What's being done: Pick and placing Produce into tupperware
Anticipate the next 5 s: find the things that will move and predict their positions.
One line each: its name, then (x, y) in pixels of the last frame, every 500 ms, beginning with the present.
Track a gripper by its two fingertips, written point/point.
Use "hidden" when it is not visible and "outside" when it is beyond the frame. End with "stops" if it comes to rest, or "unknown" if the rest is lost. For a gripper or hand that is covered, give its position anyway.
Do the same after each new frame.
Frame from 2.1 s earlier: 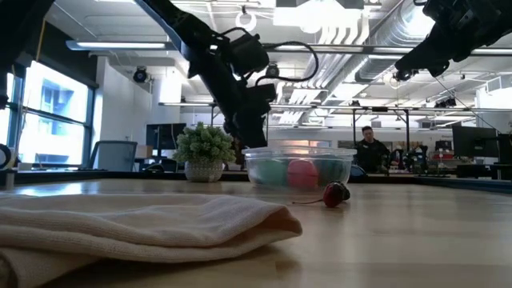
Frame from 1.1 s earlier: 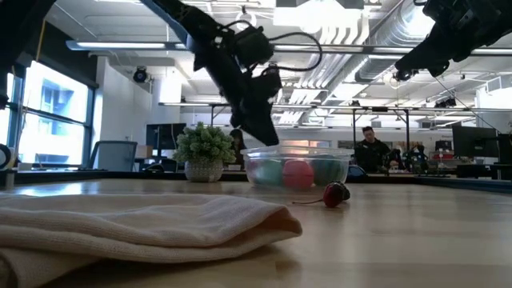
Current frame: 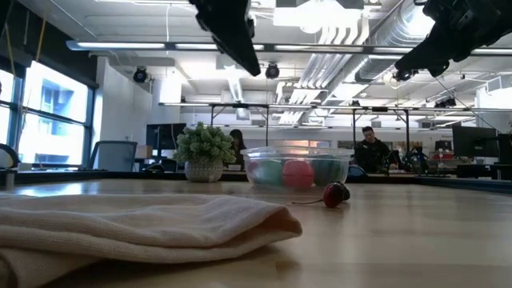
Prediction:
robot's left gripper: (258, 75)/(257, 71) (269, 110)/(266, 103) (300, 130)/(296, 120) (330, 158)/(328, 154) (332, 174)/(331, 174) (331, 182)/(331, 185) (333, 185)/(333, 189) (336, 200)/(337, 206) (337, 197)/(338, 204) stops

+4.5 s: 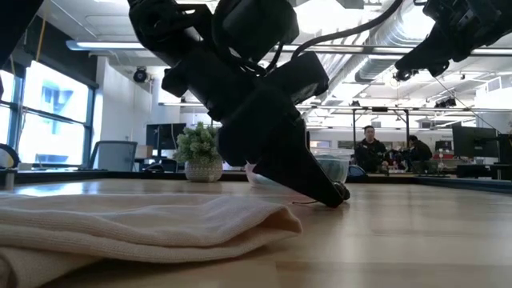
red cherry with stem: (333, 196) (331, 196) (330, 197) (338, 172) (340, 141) (309, 111) (298, 129) hidden hidden hidden hidden
robot's left gripper: (338, 197)/(339, 203) (340, 198)/(340, 201) (340, 199)/(339, 201) (346, 192)/(346, 193) (359, 132)/(358, 130) (313, 100)/(313, 100) (302, 138)/(303, 137) (303, 152)/(304, 152) (299, 159)/(301, 160) (300, 161)/(301, 161) (300, 149)/(303, 149)

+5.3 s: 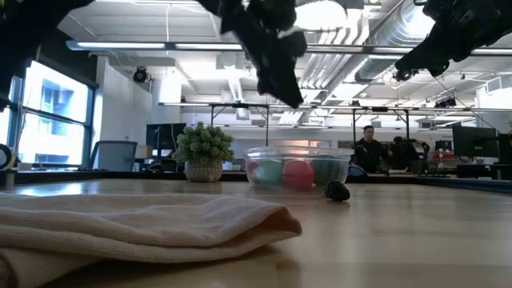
robot's left gripper: (299, 108)/(302, 103) (313, 62)/(308, 49) (287, 164)/(289, 164) (315, 177)/(319, 178) (332, 165)/(339, 168) (343, 160)/(350, 165) (342, 179)/(348, 186) (347, 194)/(352, 202) (346, 196)/(352, 204) stops

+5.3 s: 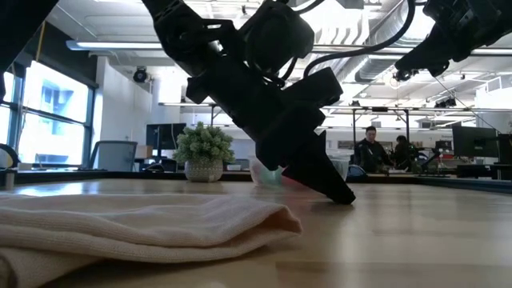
blackberry: hidden (353, 137) (325, 48) (304, 157) hidden hidden hidden hidden hidden hidden hidden
robot's left gripper: (347, 198)/(351, 201) (359, 145)/(363, 142) (330, 56)/(332, 53) (297, 114)/(298, 113) (289, 136)/(289, 135) (292, 123)/(292, 123) (291, 114)/(291, 114) (292, 113)/(292, 112) (317, 146)/(321, 143) (330, 173)/(337, 174) (326, 180)/(333, 182)

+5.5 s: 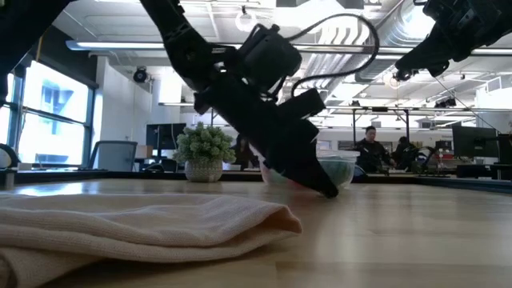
robot's left gripper: (329, 192)/(337, 196) (330, 196)/(337, 201) (330, 199)/(335, 201) (332, 200)/(334, 201) (337, 190)/(340, 189) (337, 69)/(339, 66) (307, 66)/(308, 64) (303, 137)/(305, 136) (296, 153)/(298, 153) (293, 158)/(295, 158) (292, 158)/(296, 159)

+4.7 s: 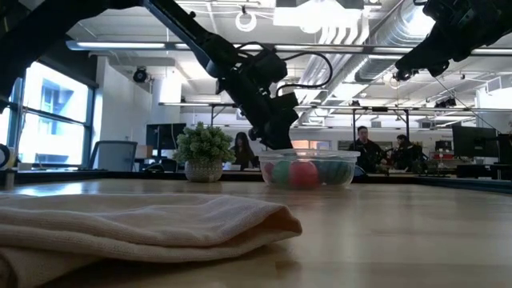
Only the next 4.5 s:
robot's left gripper: (293, 158)/(295, 159) (292, 157)/(297, 157) (298, 103)/(305, 98) (244, 10)/(245, 7) (211, 18)/(210, 16) (164, 5)/(163, 4) outside outside (132, 48)/(131, 47) (130, 81)/(130, 80)

